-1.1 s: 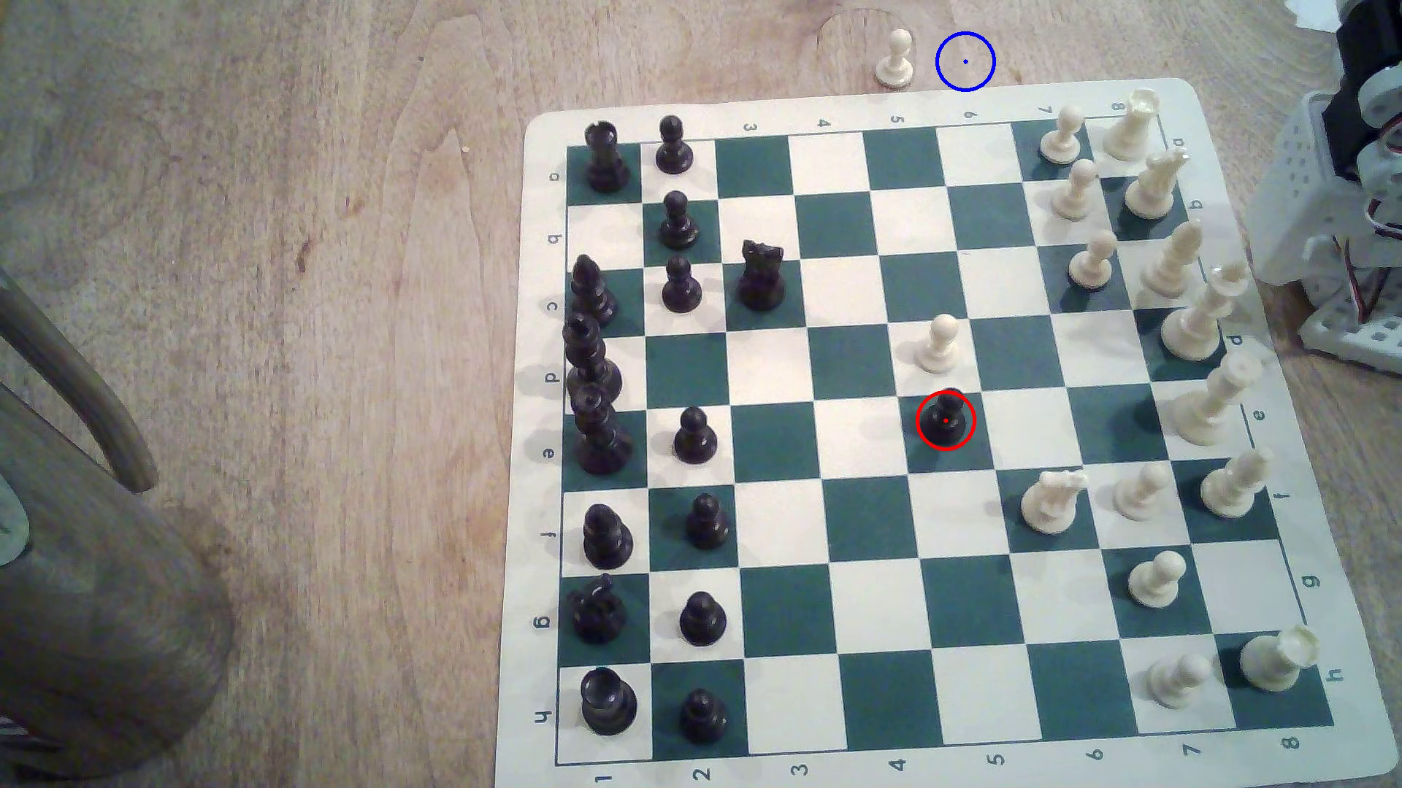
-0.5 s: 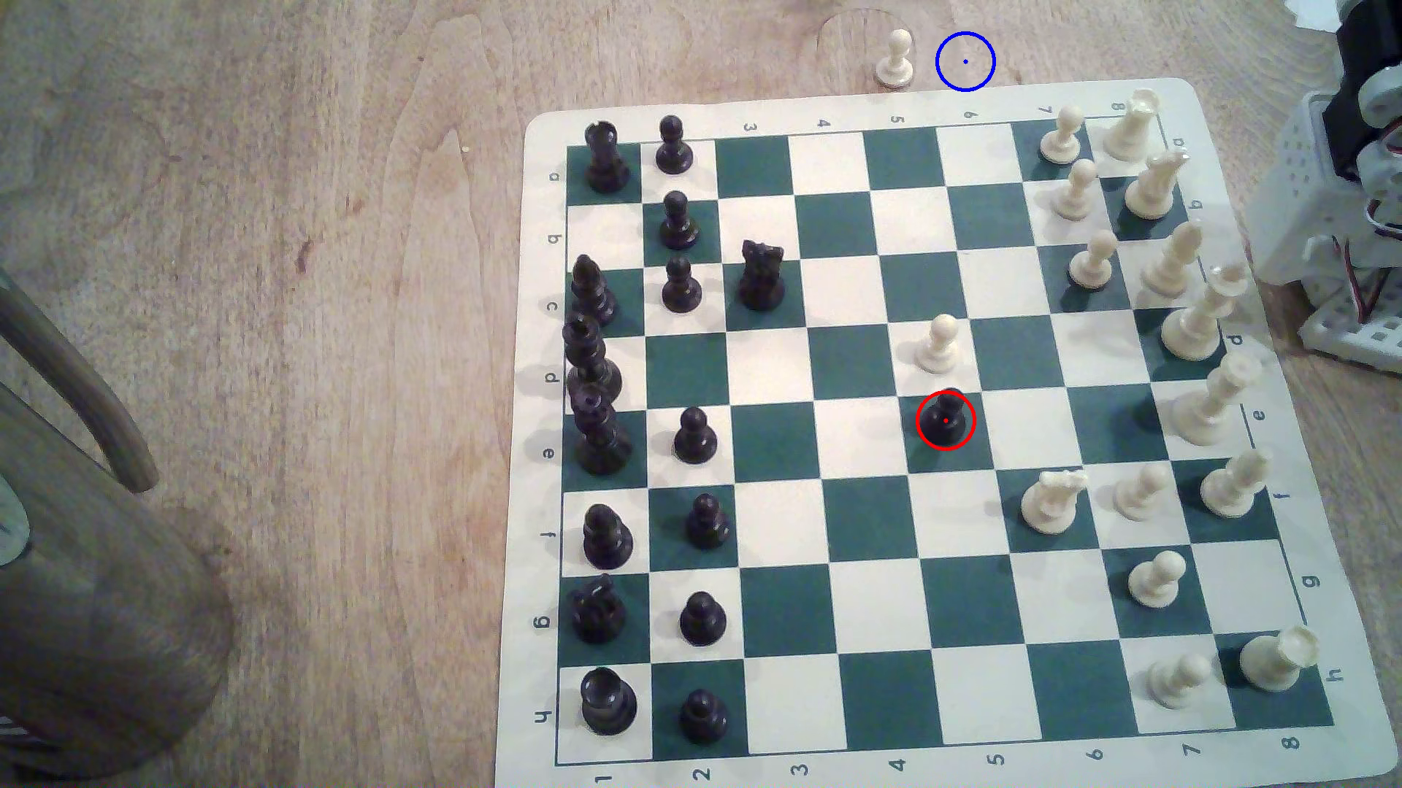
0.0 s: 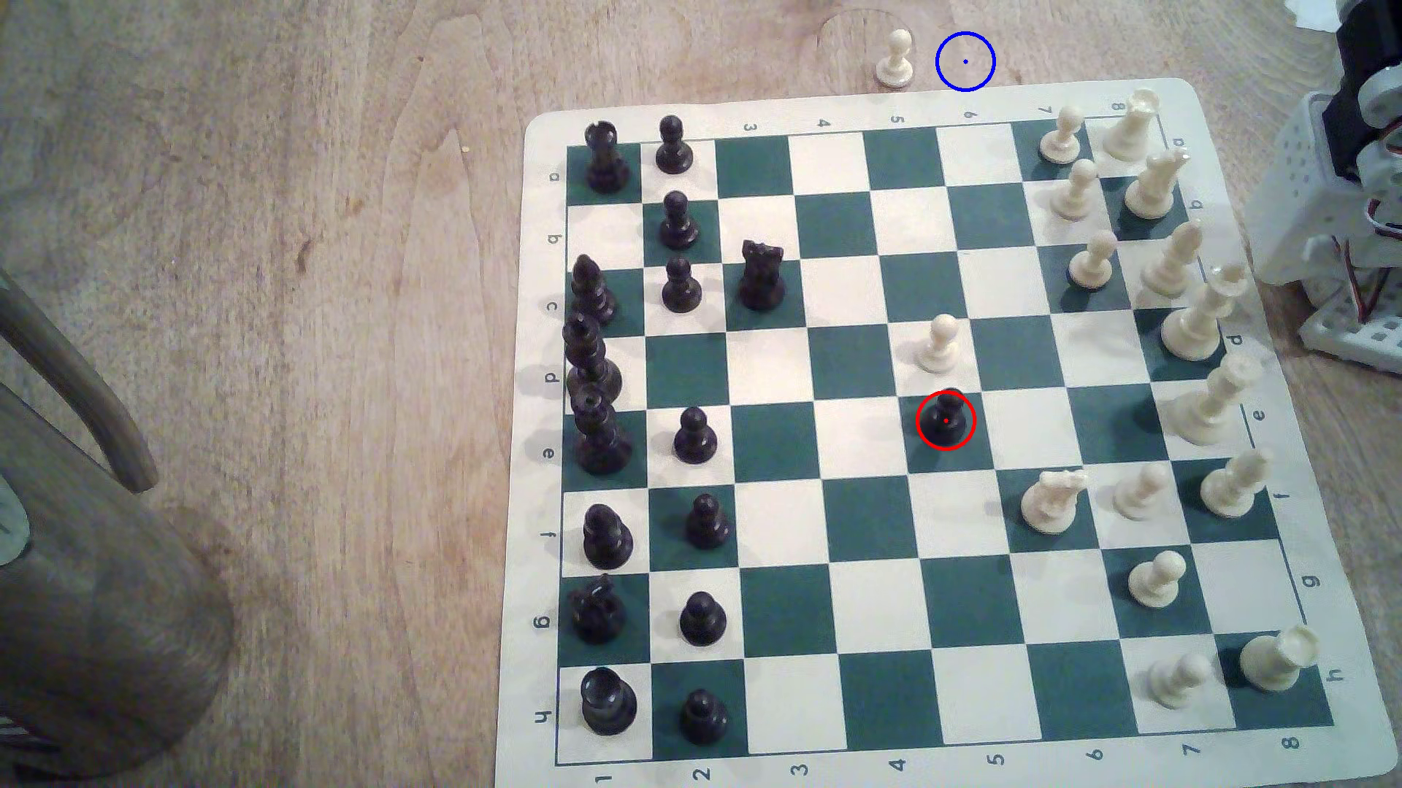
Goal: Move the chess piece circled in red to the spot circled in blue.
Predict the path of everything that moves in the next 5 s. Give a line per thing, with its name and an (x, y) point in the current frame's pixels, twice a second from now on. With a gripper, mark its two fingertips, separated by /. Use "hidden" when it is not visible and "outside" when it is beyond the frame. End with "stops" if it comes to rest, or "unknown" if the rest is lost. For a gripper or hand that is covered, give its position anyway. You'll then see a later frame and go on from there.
gripper: outside outside outside (961, 159)/(962, 164) (990, 261)/(992, 275) (998, 345)/(1003, 384) (945, 356)/(943, 395) (948, 383)/(947, 423) (938, 398)/(938, 439) (942, 413)/(942, 444) (945, 409)/(945, 431)

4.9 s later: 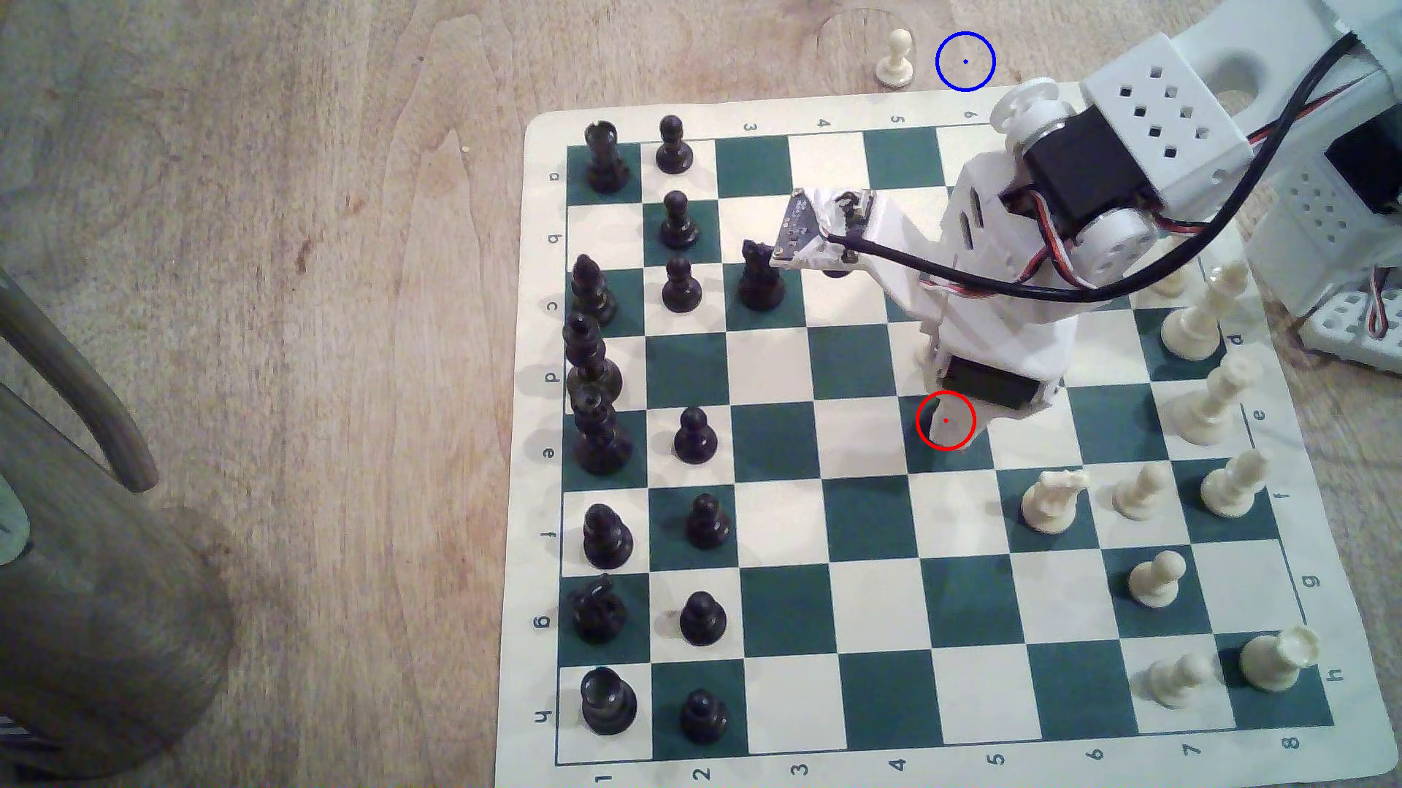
black pawn: (944, 418) (944, 416) (944, 414) (927, 284) (977, 58) (1011, 9) (984, 31) (967, 53) stops
gripper: (945, 409)/(945, 435) (939, 411)/(939, 437) (936, 409)/(936, 420) (914, 277)/(913, 288) outside outside (972, 17)/(965, 24) (961, 40)/(954, 46) (962, 46)/(955, 52) (957, 46)/(929, 72) (970, 27)/(943, 54)

